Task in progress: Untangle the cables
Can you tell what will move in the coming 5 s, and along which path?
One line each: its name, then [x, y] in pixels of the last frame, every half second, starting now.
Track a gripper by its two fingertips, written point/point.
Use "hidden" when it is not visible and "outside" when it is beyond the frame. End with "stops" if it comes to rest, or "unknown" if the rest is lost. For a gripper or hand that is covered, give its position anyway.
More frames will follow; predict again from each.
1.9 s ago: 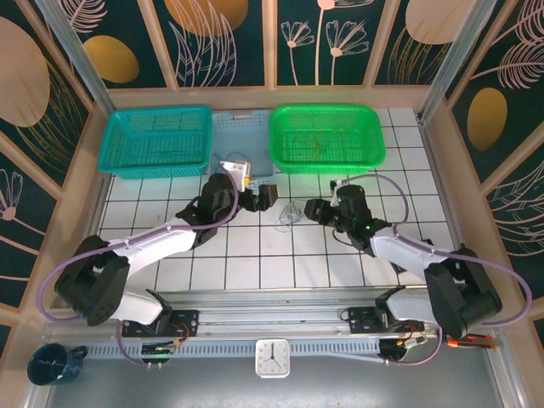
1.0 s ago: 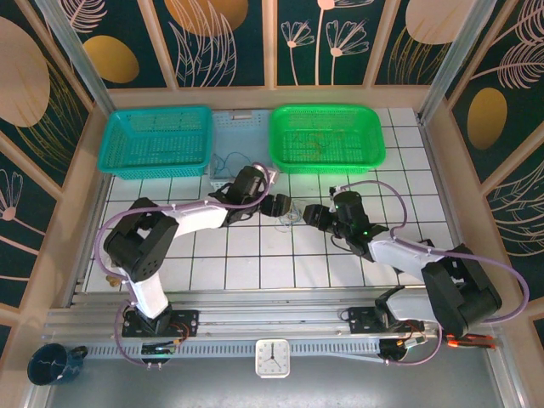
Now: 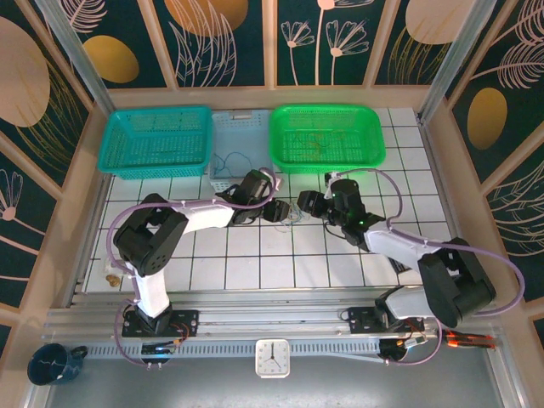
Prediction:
white cable: [290, 212] [289, 212] [280, 211] [275, 210] [274, 211] [274, 210] [273, 211] [273, 210] [275, 208] stops
yellow cable: [288, 217] [288, 217] [281, 218] stops
white cable: [290, 215] [290, 215] [281, 217] stops
blue cable: [292, 214] [292, 214] [281, 216] [275, 218] [274, 219] [274, 219] [274, 219] [274, 219] [275, 219] stops
robot's left gripper: [274, 206]/[286, 210] [279, 210]/[279, 210] [274, 200]/[274, 200] [275, 195]/[275, 195] [271, 197]/[271, 197] [271, 196]/[271, 196] [271, 196]/[271, 196] [272, 197]/[272, 197] [272, 200]/[272, 200] [264, 195]/[279, 203] [270, 185]/[282, 192]
robot's right gripper: [300, 197]/[310, 200] [287, 194]/[294, 197] [281, 200]/[287, 203] [281, 208]/[287, 211] [300, 187]/[307, 191] [294, 183]/[306, 190] [278, 182]/[287, 189] [278, 176]/[282, 179] [279, 174]/[279, 174] [276, 166]/[276, 166] [274, 170]/[274, 170]

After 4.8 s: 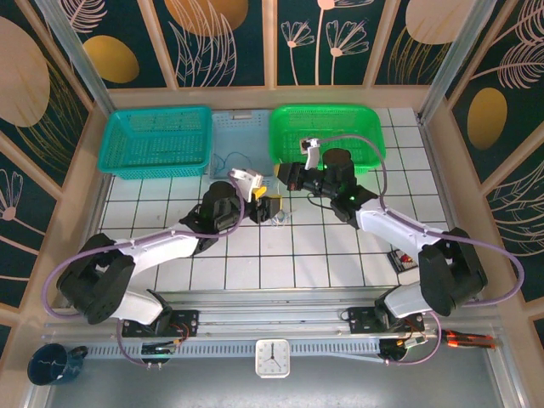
white cable: [278, 206] [277, 204] [276, 203] [274, 197] [273, 191] [274, 185] [277, 162] [278, 143] [253, 140] [213, 144] [173, 147]
robot's left gripper: [266, 189]/[281, 197] [276, 185]/[282, 189] [280, 186]/[280, 186] [279, 184]/[279, 184] [280, 178]/[280, 178] [282, 174]/[282, 174] [283, 147]/[283, 147] [283, 118]/[283, 118] [274, 93]/[274, 93] [220, 65]/[220, 65] [150, 86]/[150, 86]
robot's right gripper: [276, 168]/[276, 168] [272, 172]/[272, 172] [271, 173]/[271, 173] [290, 182]/[301, 181] [281, 208]/[293, 204] [268, 195]/[279, 192] [276, 202]/[279, 202] [280, 210]/[283, 210] [281, 212]/[285, 212] [275, 209]/[287, 208] [271, 199]/[285, 197]

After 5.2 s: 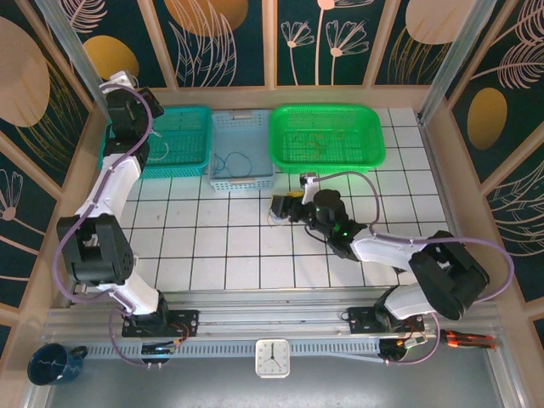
white cable: [157, 148] [166, 141] [167, 151] stops
robot's left gripper: [143, 91]/[143, 91] [135, 111]/[157, 98] [147, 108]/[169, 94] [187, 133]/[207, 123] [221, 184]/[241, 177] [219, 185]/[238, 175] [220, 183]/[238, 174] [220, 182]/[238, 173] [220, 182]/[238, 173] [221, 178]/[240, 171] [233, 185]/[253, 187]
robot's right gripper: [273, 197]/[287, 195] [280, 196]/[295, 194] [285, 196]/[300, 195] [293, 198]/[305, 199] [289, 208]/[294, 208] [267, 224]/[272, 223] [267, 222]/[275, 221] [269, 225]/[277, 224] [273, 224]/[273, 224] [270, 193]/[270, 193] [278, 183]/[278, 183]

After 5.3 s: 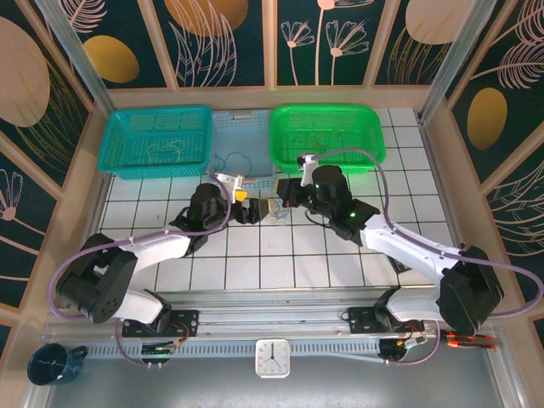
yellow cable: [274, 206] [272, 200] [271, 183] [273, 166] [300, 145] [337, 130] [331, 135] [326, 139] stops
robot's left gripper: [247, 194]/[268, 200] [254, 184]/[276, 192] [253, 183]/[274, 189] [255, 184]/[273, 189] [252, 192]/[270, 196] [248, 182]/[270, 188] [247, 178]/[269, 183] [247, 178]/[269, 183] [243, 181]/[265, 183] [234, 158]/[257, 156] [234, 165]/[258, 162]
robot's right gripper: [277, 183]/[277, 183] [276, 177]/[276, 177] [276, 165]/[276, 165] [283, 146]/[283, 146] [305, 122]/[305, 122] [345, 106]/[345, 106] [352, 102]/[357, 106] [345, 113]/[353, 119] [306, 159]/[316, 162] [290, 206]/[302, 207] [274, 218]/[286, 218]

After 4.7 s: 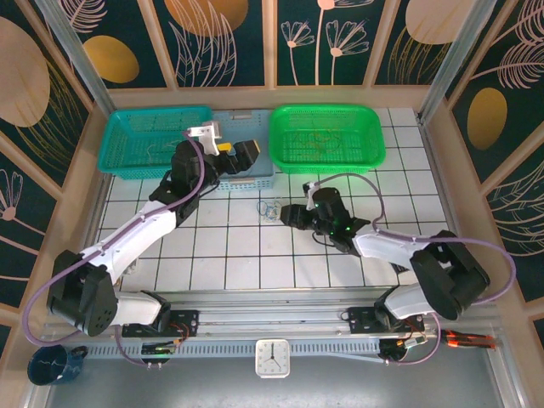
white cable: [272, 212] [272, 212] [271, 214] [271, 216] [270, 217] [269, 218] [268, 219] [267, 219] [267, 219] [269, 212] [274, 197]
robot's left gripper: [231, 145]/[254, 143] [235, 180]/[258, 178] [236, 193]/[257, 190] [235, 194]/[257, 191] [235, 197]/[257, 195] [236, 212]/[252, 210] [243, 217]/[254, 217] [244, 219]/[253, 219] [249, 219]/[251, 219] [258, 198]/[258, 198] [269, 180]/[269, 180]
robot's right gripper: [282, 212]/[294, 212] [274, 218]/[286, 218] [272, 213]/[281, 213] [274, 219]/[274, 219] [273, 226]/[273, 226] [272, 224]/[278, 222] [273, 215]/[282, 213] [274, 214]/[285, 211] [275, 214]/[286, 211] [275, 210]/[286, 207] [270, 198]/[282, 194]

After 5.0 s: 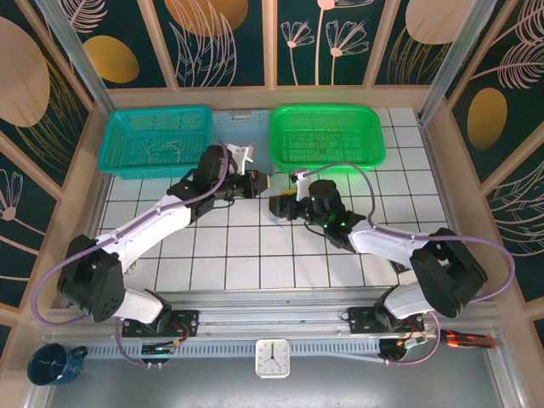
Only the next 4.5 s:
white cable: [274, 197] [277, 195] [279, 186] [281, 175] [282, 164] [280, 161] stops
blue cable: [275, 215] [280, 213] [285, 210] [292, 206] [298, 202] [299, 203] [300, 206] stops
robot's left gripper: [268, 180]/[268, 180] [272, 175]/[272, 175] [275, 158]/[275, 158] [274, 140]/[274, 140] [268, 123]/[268, 123] [259, 112]/[259, 112] [257, 111]/[257, 111] [261, 111]/[261, 111] [263, 115]/[263, 115] [263, 115]/[263, 115]
robot's right gripper: [270, 198]/[282, 194] [271, 190]/[284, 187] [274, 189]/[281, 188] [283, 204]/[289, 204] [290, 211]/[291, 211] [291, 214]/[292, 214] [288, 215]/[291, 215] [278, 210]/[290, 210] [269, 209]/[292, 205] [270, 204]/[292, 197]

